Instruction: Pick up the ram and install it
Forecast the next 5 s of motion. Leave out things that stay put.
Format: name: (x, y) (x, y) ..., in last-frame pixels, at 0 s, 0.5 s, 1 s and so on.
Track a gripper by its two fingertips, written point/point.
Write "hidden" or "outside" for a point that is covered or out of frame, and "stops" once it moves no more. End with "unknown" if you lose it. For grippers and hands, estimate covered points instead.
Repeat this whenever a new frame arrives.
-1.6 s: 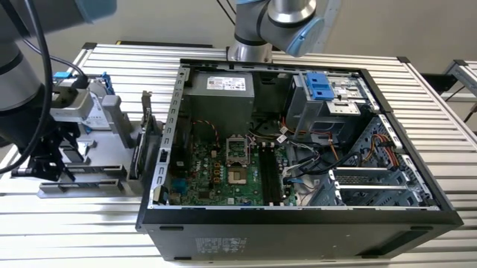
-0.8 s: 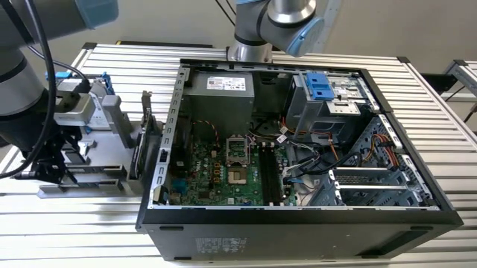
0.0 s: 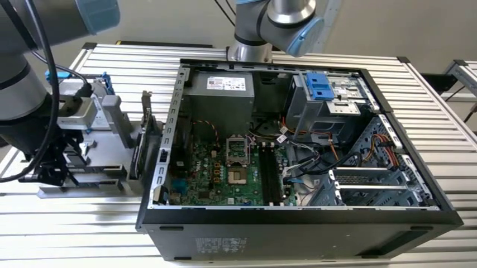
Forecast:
gripper: (65, 194)/(83, 154) (66, 196)/(84, 156) (68, 198)/(85, 158) (69, 200)/(86, 160) (70, 202)/(86, 162) stops

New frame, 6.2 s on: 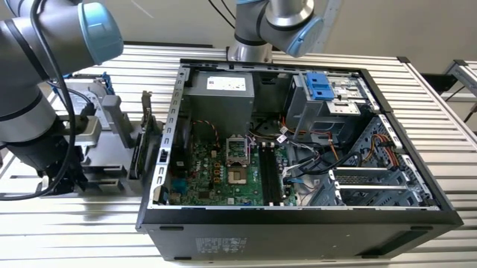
RAM stick: (81, 186) (80, 186) (80, 186) (79, 187) (79, 187) (79, 187) (79, 187) (79, 187) (77, 184) (74, 181) (70, 177)
gripper: (72, 205)/(84, 166) (71, 204)/(84, 165) (71, 204)/(83, 165) (80, 187)/(80, 187) (80, 187)/(80, 187) (80, 187)/(80, 187) (80, 187)/(80, 187) (80, 187)/(80, 187) (78, 185)/(78, 185) (77, 183)/(77, 183) (74, 180)/(74, 180)

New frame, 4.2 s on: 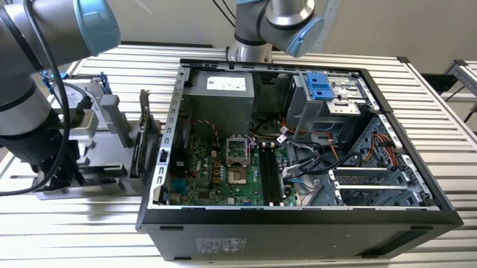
RAM stick: (76, 183) (72, 179) (69, 176) (66, 173) (63, 170) (60, 167) (58, 165) (56, 162) (54, 160) (53, 157) (51, 154)
gripper: (78, 184)/(78, 184) (76, 182)/(76, 182) (73, 178)/(73, 178) (70, 175)/(70, 175) (66, 171)/(66, 171) (65, 169)/(65, 169) (63, 167)/(63, 167) (61, 165)/(61, 165) (58, 161)/(58, 161) (55, 158)/(55, 158) (53, 156)/(53, 156)

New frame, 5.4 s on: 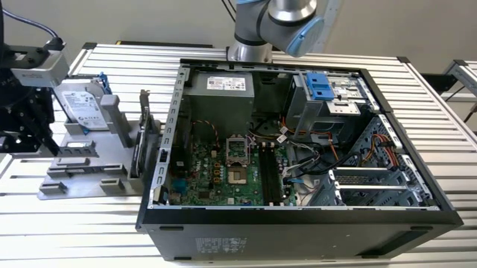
RAM stick: (50, 152) (49, 149) (47, 146) (45, 143) (42, 140) (39, 136) (37, 132) (35, 129) (32, 127) (30, 124) (28, 121)
gripper: (51, 154)/(51, 154) (49, 151)/(49, 151) (46, 147)/(46, 147) (43, 144)/(43, 144) (40, 141)/(40, 141) (38, 138)/(38, 138) (34, 134)/(34, 134) (33, 132)/(33, 132) (30, 130)/(30, 130) (26, 126)/(26, 126) (23, 122)/(23, 122)

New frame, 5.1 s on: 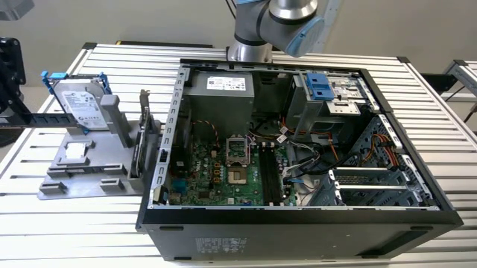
RAM stick: (28, 121) (29, 121) (31, 121) (33, 121) (39, 121) (44, 121) (50, 121) (54, 121) (59, 121) (63, 121) (66, 121)
gripper: (23, 122)/(23, 122) (23, 122)/(23, 122) (24, 122)/(24, 122) (28, 122)/(28, 122) (30, 122)/(30, 122) (38, 122)/(38, 122) (46, 122)/(46, 122) (51, 122)/(51, 122) (56, 122)/(56, 122) (59, 122)/(59, 122) (63, 122)/(63, 122)

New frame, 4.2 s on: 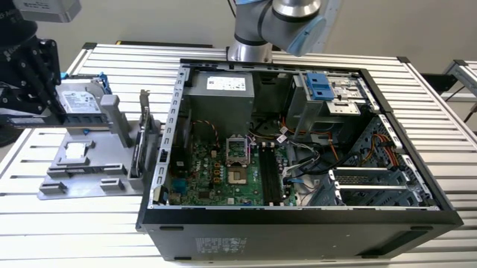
RAM stick: (60, 121) (64, 121) (68, 121) (72, 121) (77, 121) (82, 121) (88, 121) (93, 121) (97, 121) (102, 121) (105, 121)
gripper: (57, 122)/(57, 122) (61, 122)/(61, 122) (66, 122)/(66, 122) (71, 122)/(71, 122) (76, 122)/(76, 122) (81, 122)/(81, 122) (86, 122)/(86, 122) (92, 122)/(92, 122) (96, 122)/(96, 122) (101, 122)/(101, 122) (105, 122)/(105, 122)

